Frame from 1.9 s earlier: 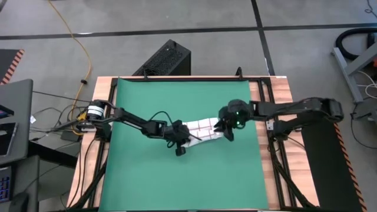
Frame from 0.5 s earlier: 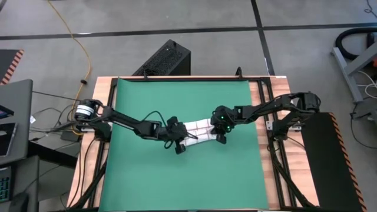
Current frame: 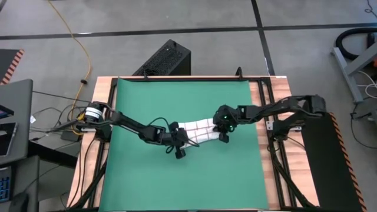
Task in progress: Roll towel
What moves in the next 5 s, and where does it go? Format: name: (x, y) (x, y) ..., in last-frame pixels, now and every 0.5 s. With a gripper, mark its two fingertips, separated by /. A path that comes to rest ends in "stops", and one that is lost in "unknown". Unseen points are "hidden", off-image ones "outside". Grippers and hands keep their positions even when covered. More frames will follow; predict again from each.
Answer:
white checkered towel: (199, 132) (199, 132) (199, 132) (199, 132) (199, 132) (200, 135) (202, 138) (203, 141) (205, 141) stops
robot's left gripper: (186, 141)/(186, 141) (185, 143)/(185, 143) (185, 143)/(185, 143) (185, 143)/(185, 143) (185, 144)/(185, 144) (184, 144)/(184, 144) (184, 146)/(184, 146) (187, 152)/(187, 152) (195, 146)/(195, 146) (196, 146)/(196, 146) (193, 154)/(193, 154)
robot's right gripper: (212, 131)/(212, 130) (218, 139)/(215, 130) (216, 137)/(212, 128) (216, 136)/(212, 126) (216, 139)/(211, 129) (218, 141)/(213, 132) (217, 134)/(216, 132) (223, 143)/(222, 142) (226, 142)/(225, 140) (228, 142)/(228, 141) (227, 138)/(227, 137)

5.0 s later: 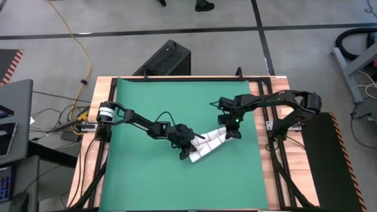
robot's left gripper: (193, 154)/(193, 154) (193, 156)/(193, 156) (192, 157)/(192, 157) (192, 157)/(192, 157) (193, 143)/(193, 143) (199, 151)/(199, 151) (195, 154)/(195, 154) (191, 151)/(191, 151) (187, 151)/(187, 151) stops
robot's right gripper: (227, 138)/(227, 137) (221, 136)/(221, 135) (216, 133)/(217, 132) (216, 134)/(217, 133) (215, 133)/(215, 132) (214, 133)/(214, 132) (213, 133)/(213, 132) (213, 133)/(213, 132) (212, 129)/(214, 126) (212, 118)/(212, 114) (206, 130)/(205, 128)

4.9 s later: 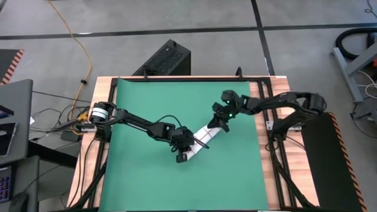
white checkered towel: (201, 140) (200, 140) (199, 140) (197, 139) (196, 137) (193, 130) (194, 127) (193, 125) (193, 124) stops
robot's left gripper: (188, 150)/(188, 150) (189, 149)/(189, 149) (196, 137)/(196, 137) (193, 145)/(193, 145) (186, 148)/(186, 148) (184, 133)/(184, 133) (180, 130)/(180, 130) (183, 124)/(183, 124) (184, 117)/(184, 117) (180, 121)/(180, 121) (181, 123)/(181, 123)
robot's right gripper: (207, 128)/(207, 126) (205, 134)/(205, 133) (205, 134)/(205, 134) (205, 133)/(205, 133) (204, 132)/(204, 131) (203, 132)/(203, 132) (204, 128)/(204, 128) (204, 125)/(204, 125) (203, 123)/(203, 123) (203, 122)/(203, 122) (204, 112)/(204, 112)

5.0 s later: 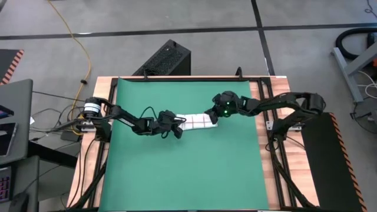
robot's left gripper: (181, 123)/(181, 123) (181, 125)/(181, 125) (180, 124)/(180, 124) (172, 111)/(172, 111) (162, 100)/(162, 100) (159, 111)/(159, 111) (152, 120)/(152, 120) (152, 123)/(152, 123) (150, 127)/(150, 127) (145, 134)/(145, 134) (147, 135)/(147, 135)
robot's right gripper: (204, 112)/(204, 112) (207, 117)/(208, 117) (208, 120)/(208, 120) (209, 109)/(210, 109) (234, 98)/(234, 97) (252, 106)/(252, 105) (239, 115)/(239, 114) (235, 122)/(234, 121) stops

